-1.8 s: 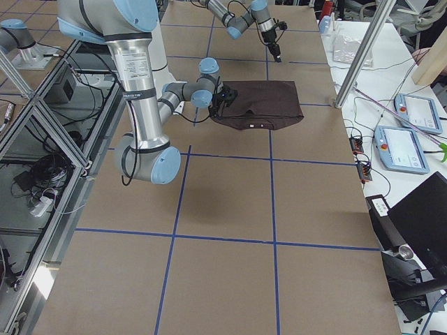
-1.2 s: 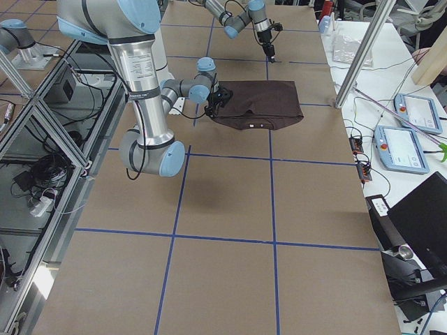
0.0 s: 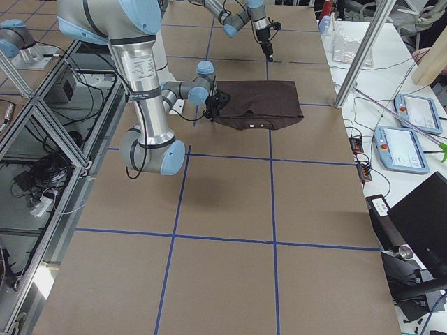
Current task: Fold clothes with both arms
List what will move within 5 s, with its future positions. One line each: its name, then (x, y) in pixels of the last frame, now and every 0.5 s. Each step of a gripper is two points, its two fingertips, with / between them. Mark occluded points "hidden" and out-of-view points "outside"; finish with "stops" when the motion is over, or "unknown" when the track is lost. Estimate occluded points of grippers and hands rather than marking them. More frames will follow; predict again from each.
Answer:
dark brown shirt: (257, 104) (257, 104) (256, 104) (256, 105) (249, 106) (243, 107) stops
robot's left gripper: (268, 60)/(271, 61) (267, 58)/(270, 59) (267, 58)/(269, 59) (261, 58)/(264, 58) (239, 64)/(242, 65) (211, 74)/(214, 76) (202, 78)/(205, 80) (200, 79)/(202, 82) (200, 80)/(202, 83) (200, 82)/(201, 83) (203, 78)/(203, 78)
robot's right gripper: (217, 115)/(212, 121) (216, 116)/(211, 121) (214, 117)/(214, 117) (212, 111)/(212, 112) (200, 107)/(200, 107) stops

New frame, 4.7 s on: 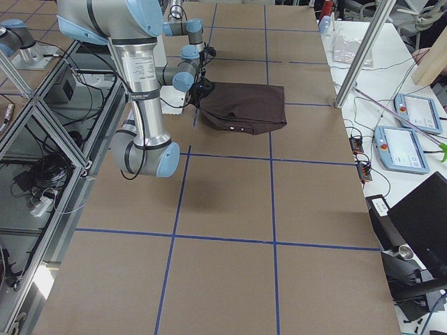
robot's left gripper: (201, 82)/(201, 82) (203, 75)/(203, 75) (204, 59)/(204, 59) (229, 62)/(229, 62) (256, 73)/(256, 73) (278, 71)/(282, 73) (279, 49)/(280, 51) (281, 12)/(279, 15) outside outside outside
robot's right gripper: (197, 107)/(197, 107) (196, 105)/(196, 106) (200, 93)/(200, 93) (227, 94)/(226, 94) (256, 105)/(255, 105) (291, 105)/(286, 112) (298, 121)/(291, 135) (302, 168)/(304, 187) (292, 185)/(297, 206) (287, 188)/(292, 210) (282, 190)/(286, 212)

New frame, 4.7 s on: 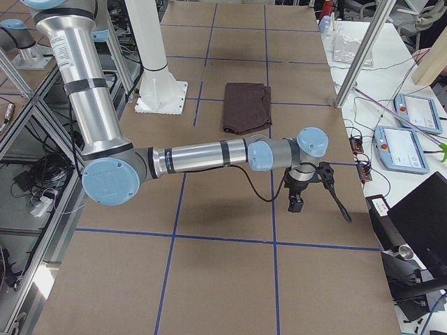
robot's right gripper: (286, 188)/(291, 210) (280, 193)/(284, 215) (272, 207)/(272, 231) (267, 211)/(267, 235) (265, 207)/(265, 230) (264, 206)/(264, 229) (263, 208)/(262, 231) stops

